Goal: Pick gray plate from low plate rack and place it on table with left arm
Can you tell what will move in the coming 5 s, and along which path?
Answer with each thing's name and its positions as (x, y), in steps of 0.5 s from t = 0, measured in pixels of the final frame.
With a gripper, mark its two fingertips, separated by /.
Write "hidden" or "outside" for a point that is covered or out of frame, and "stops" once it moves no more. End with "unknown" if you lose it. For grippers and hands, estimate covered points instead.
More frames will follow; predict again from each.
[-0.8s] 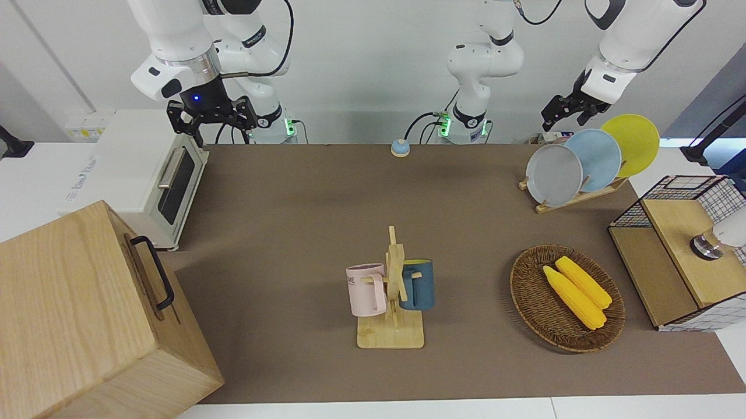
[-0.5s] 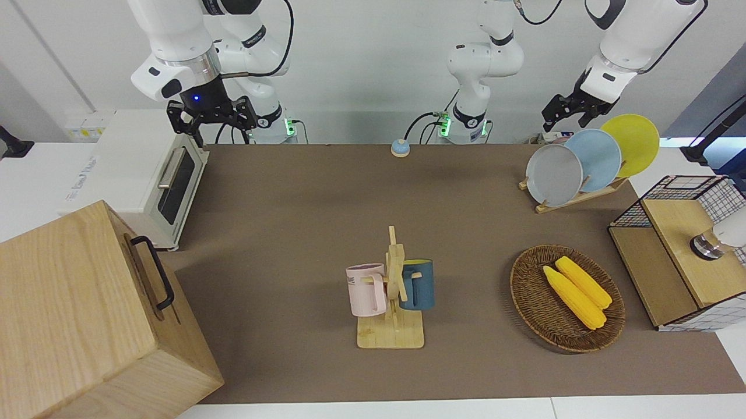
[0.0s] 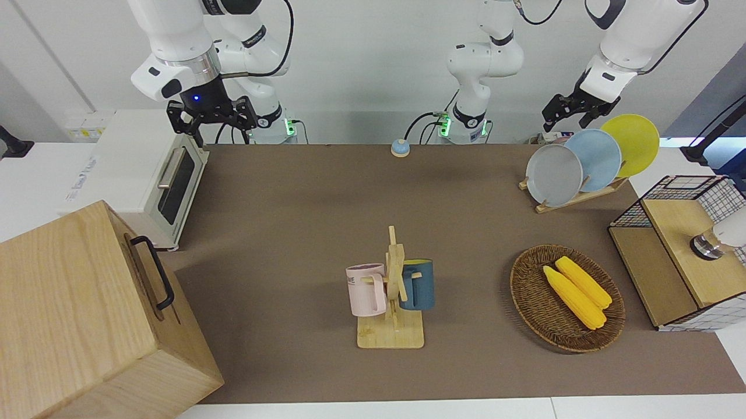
gray plate: (554, 175) (554, 175) (554, 175) (554, 175) (554, 175) (554, 175) (554, 175) (554, 174) (548, 162) (532, 153) (507, 156)
right gripper: (547, 130)/(583, 127) (547, 130)/(583, 127) (549, 131)/(583, 127) (554, 142)/(589, 137) (554, 151)/(589, 145) (550, 154)/(584, 149) (559, 155)/(577, 151) (566, 155)/(574, 152) (570, 146)/(575, 144) (560, 140)/(564, 139) (535, 144)/(538, 145)

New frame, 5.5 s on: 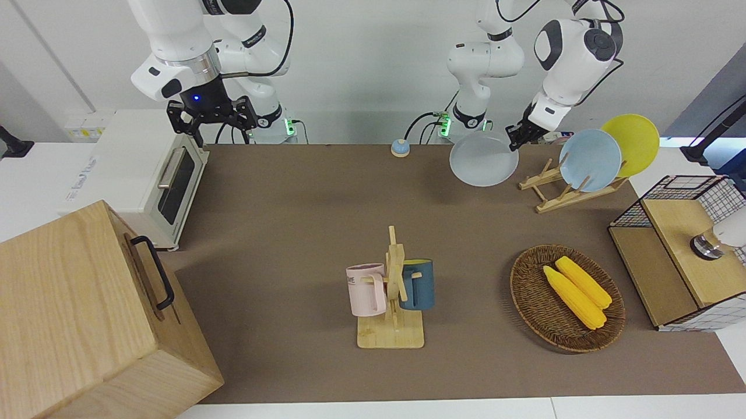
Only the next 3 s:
gray plate: (484, 158) (470, 182) (466, 195) stops
right gripper: (511, 149)/(514, 150) (494, 172)/(498, 176) (488, 182)/(492, 188) (486, 185)/(490, 190) (490, 182)/(494, 190) (512, 171)/(530, 174) (529, 162)/(563, 158)

